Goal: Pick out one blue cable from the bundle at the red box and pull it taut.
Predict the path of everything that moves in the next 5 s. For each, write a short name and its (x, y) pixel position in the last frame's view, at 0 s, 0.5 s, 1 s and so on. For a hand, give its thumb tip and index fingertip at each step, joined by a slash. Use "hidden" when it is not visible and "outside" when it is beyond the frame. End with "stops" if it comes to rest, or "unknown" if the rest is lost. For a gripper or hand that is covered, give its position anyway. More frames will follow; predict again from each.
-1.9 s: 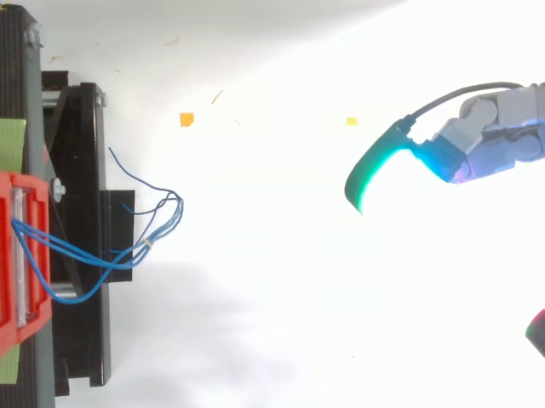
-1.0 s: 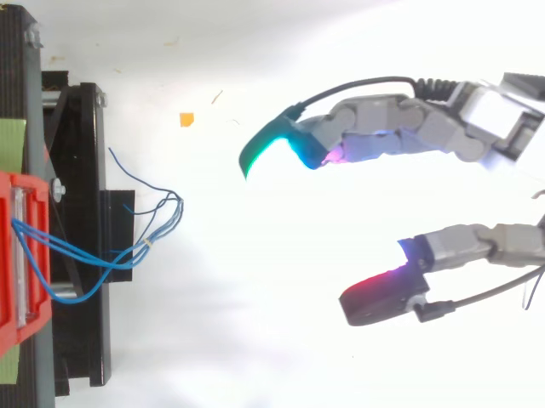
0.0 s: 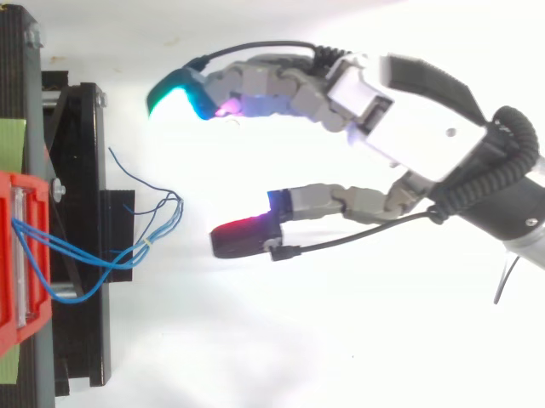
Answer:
blue cable bundle: (122, 243) (121, 246) (118, 260) (119, 247) (119, 247) (121, 247) (126, 248) (129, 252) (130, 257) (131, 261) (132, 264)
robot hand: (209, 220)/(159, 123) (146, 257)/(98, 180) (136, 277)/(84, 207) (139, 317)/(78, 254) (150, 323)/(94, 270) (155, 309)/(111, 267) (154, 302)/(124, 269) (153, 300)/(129, 276) (152, 298)/(132, 283) (151, 296)/(135, 290) (151, 295)/(137, 296)

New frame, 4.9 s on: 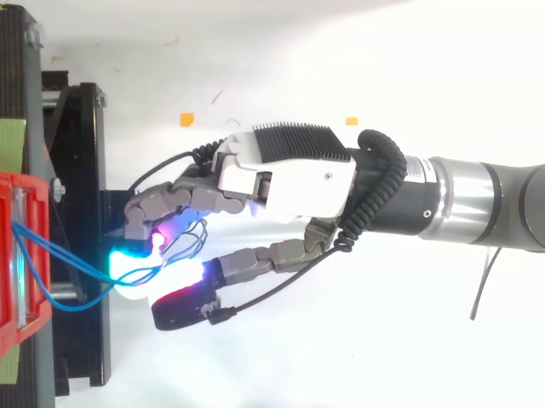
blue cable bundle: (131, 263) (134, 268) (136, 273) (137, 275) (138, 277) (142, 282) (147, 286) (149, 284) (152, 281) (156, 278) (157, 271)
robot hand: (151, 293)/(136, 294) (153, 302)/(139, 303) (154, 310)/(141, 310) (152, 314)/(139, 316) (149, 317)/(137, 321) (156, 325)/(143, 329) (164, 332)/(151, 336) (162, 331)/(152, 335) (160, 333)/(153, 333) (166, 336)/(162, 330) (162, 322)/(167, 321)

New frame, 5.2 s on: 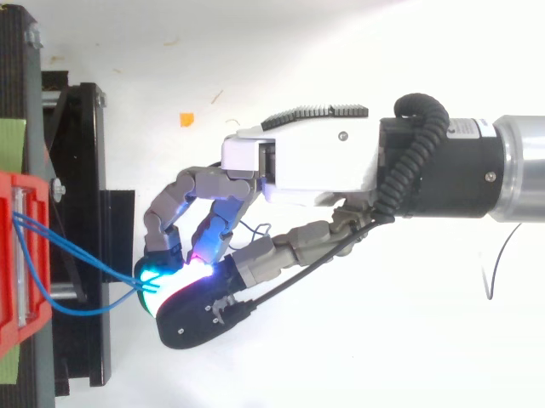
blue cable bundle: (155, 269) (158, 269) (157, 269) (159, 272) (163, 281) (168, 290) (172, 298) (172, 298) (172, 298) (172, 299) (177, 301)
robot hand: (154, 313)/(165, 319) (159, 323)/(167, 321) (143, 296)/(160, 315) (149, 306)/(163, 319) (166, 320)/(171, 324) (183, 335)/(180, 329) (200, 349)/(189, 334) (204, 354)/(191, 334) (197, 354)/(192, 337) (206, 364)/(198, 338) (210, 371)/(196, 341)

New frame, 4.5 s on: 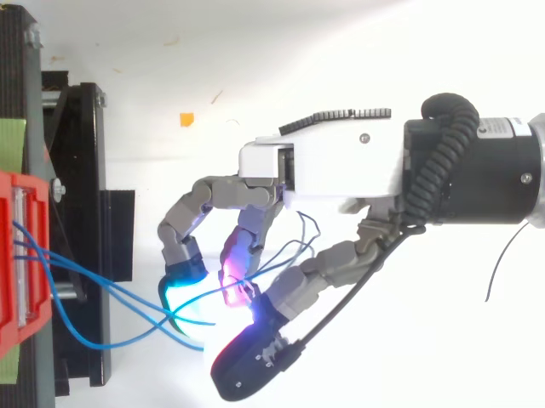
robot hand: (206, 364)/(198, 338) (210, 371)/(196, 341) (214, 378)/(194, 343) (200, 366)/(186, 339) (186, 355)/(177, 334) (189, 355)/(179, 334) (191, 360)/(180, 337) (168, 342)/(178, 337) (159, 326)/(178, 336) (168, 339)/(180, 335) (171, 341)/(180, 335)

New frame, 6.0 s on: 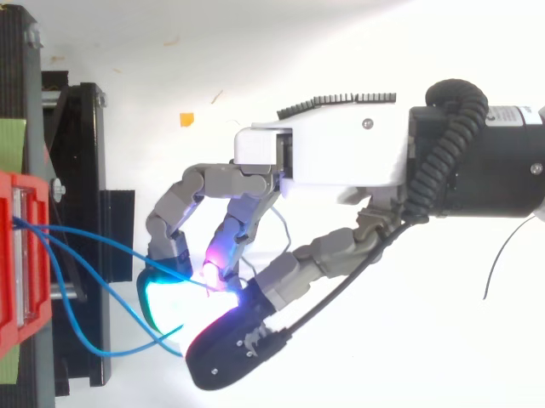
robot hand: (183, 353)/(179, 337) (178, 349)/(177, 338) (172, 344)/(175, 338) (174, 346)/(179, 336) (183, 352)/(185, 334) (221, 355)/(191, 331) (221, 357)/(191, 331) (209, 348)/(192, 329) (223, 345)/(175, 337) (181, 343)/(161, 341) (169, 323)/(165, 345)

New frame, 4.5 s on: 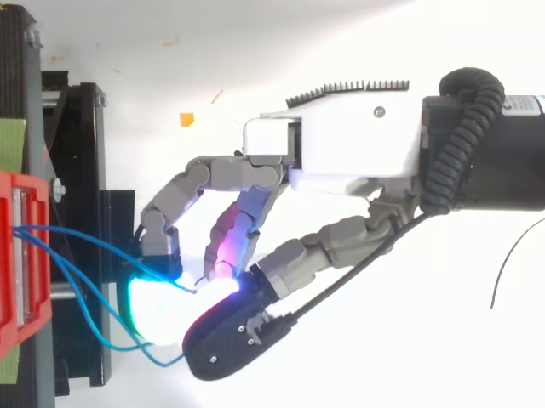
blue cable bundle: (172, 287) (174, 288) (174, 258) (175, 248) (177, 255) (178, 264) (179, 274) (180, 288) (174, 295) (152, 285) (150, 278)
robot hand: (181, 343)/(161, 341) (169, 323)/(165, 345) (186, 290)/(187, 294) (173, 236)/(192, 275) (178, 260)/(190, 282) (183, 282)/(190, 292) (185, 300)/(191, 302) (183, 319)/(187, 319) (183, 330)/(184, 332) (188, 331)/(187, 334) (196, 327)/(195, 331)

